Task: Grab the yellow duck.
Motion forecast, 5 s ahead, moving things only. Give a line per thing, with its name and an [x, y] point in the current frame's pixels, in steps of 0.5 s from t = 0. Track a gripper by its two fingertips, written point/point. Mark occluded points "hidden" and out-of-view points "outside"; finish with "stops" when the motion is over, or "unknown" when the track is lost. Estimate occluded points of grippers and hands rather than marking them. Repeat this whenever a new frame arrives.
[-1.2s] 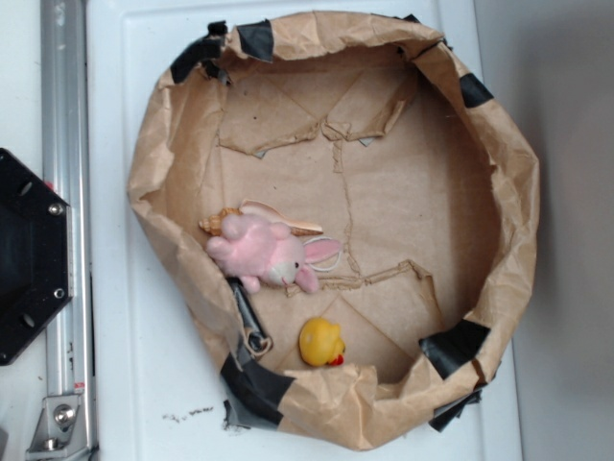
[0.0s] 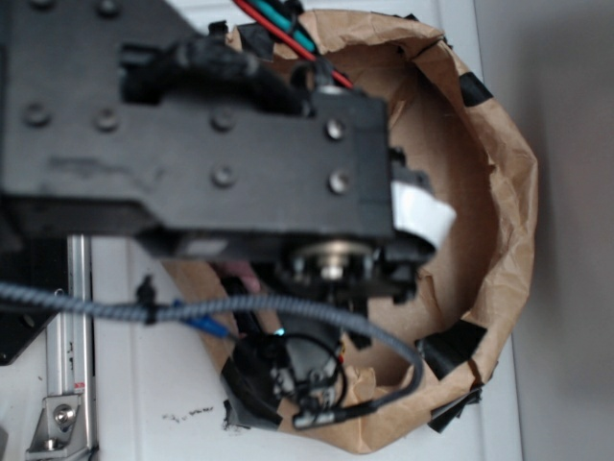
robot's right gripper: [285, 193]/[319, 298] [304, 187]/[336, 278] [305, 187]/[337, 279] [330, 178]/[347, 267] [344, 176]/[351, 261] [354, 148]/[368, 232] [351, 203]/[353, 287] [340, 239]/[335, 326] [338, 244]/[331, 331] [338, 265]/[327, 349] [353, 281]/[332, 362]

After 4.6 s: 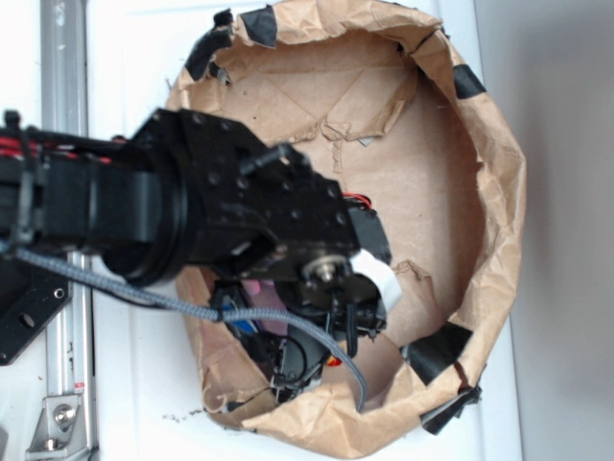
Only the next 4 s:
yellow rubber duck: [321, 342] hidden [319, 317] [313, 308] [307, 275] [302, 243] [291, 200] [298, 181] [319, 199]
pink plush bunny: [269, 253] [269, 253] hidden [266, 252] [261, 239] [252, 218] [257, 172] [265, 148] [279, 157]
robot's right gripper: [341, 271]/[328, 354] [356, 280]/[334, 361] [362, 285]/[349, 345] [354, 269]/[348, 322] [341, 227]/[349, 277] [340, 196]/[355, 245] [316, 135]/[344, 187] [317, 112]/[349, 168] [341, 134]/[371, 191]

